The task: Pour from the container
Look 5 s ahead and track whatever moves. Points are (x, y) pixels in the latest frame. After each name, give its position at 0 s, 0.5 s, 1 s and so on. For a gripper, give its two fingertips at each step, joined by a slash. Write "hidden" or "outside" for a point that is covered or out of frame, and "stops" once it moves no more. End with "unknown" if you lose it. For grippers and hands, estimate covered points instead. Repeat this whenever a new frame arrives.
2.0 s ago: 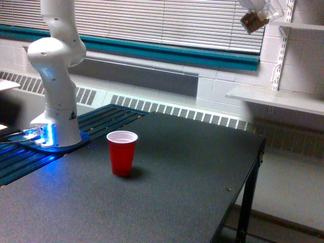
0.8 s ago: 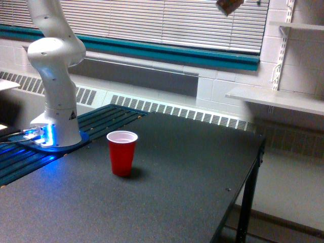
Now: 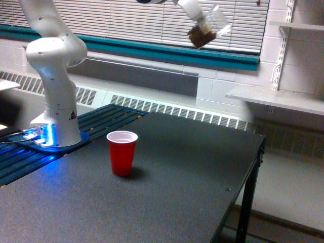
clear plastic container: (209, 27) (186, 53) (173, 60) (160, 67) (148, 72) (136, 73) (133, 75) (131, 78) (127, 76) (127, 81) (129, 90)
brown pellets: (201, 37) (176, 62) (164, 69) (151, 76) (139, 81) (129, 82) (127, 84) (125, 86) (122, 85) (122, 90) (125, 98)
gripper: (208, 34)/(208, 34) (183, 60)/(183, 59) (161, 77)/(162, 77) (151, 86)/(152, 86) (146, 78)/(147, 77) (131, 81)/(133, 80) (126, 89)/(128, 89) (128, 89)/(129, 88) (123, 82)/(125, 81) (123, 87)/(125, 87) (126, 97)/(128, 96)

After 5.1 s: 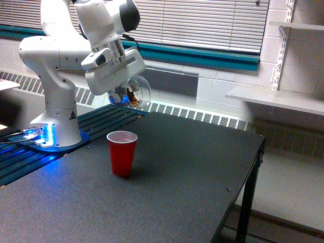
clear plastic container: (130, 92) (127, 97) (113, 92) (103, 86) (112, 92) (115, 102) (111, 108) (110, 109) (114, 108) (112, 111) (108, 111)
brown pellets: (126, 99) (124, 104) (109, 99) (100, 93) (110, 99) (115, 109) (112, 115) (112, 116) (114, 115) (112, 117) (109, 117)
gripper: (126, 98)/(128, 97) (127, 104)/(129, 103) (108, 98)/(110, 97) (95, 89)/(97, 88) (110, 96)/(112, 96) (114, 107)/(115, 106) (105, 113)/(107, 112) (106, 111)/(108, 110) (111, 112)/(112, 111) (108, 114)/(109, 113) (103, 115)/(105, 114)

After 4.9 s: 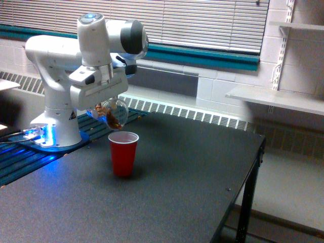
brown pellets: (108, 117) (111, 116) (114, 115) (115, 115) (112, 117) (109, 118) (108, 119) (109, 121) (110, 120) (111, 120) (110, 123)
gripper: (104, 114)/(106, 113) (105, 118)/(106, 117) (111, 114)/(113, 113) (110, 112)/(112, 111) (108, 113)/(110, 112) (104, 114)/(106, 113) (104, 117)/(105, 116) (104, 118)/(106, 117) (105, 116)/(107, 115) (107, 116)/(108, 116) (106, 119)/(108, 118)

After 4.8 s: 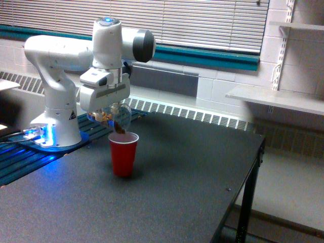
brown pellets: (110, 122) (110, 124) (109, 122) (107, 121) (104, 122) (107, 124) (113, 126) (114, 125) (113, 124) (112, 124) (113, 128)

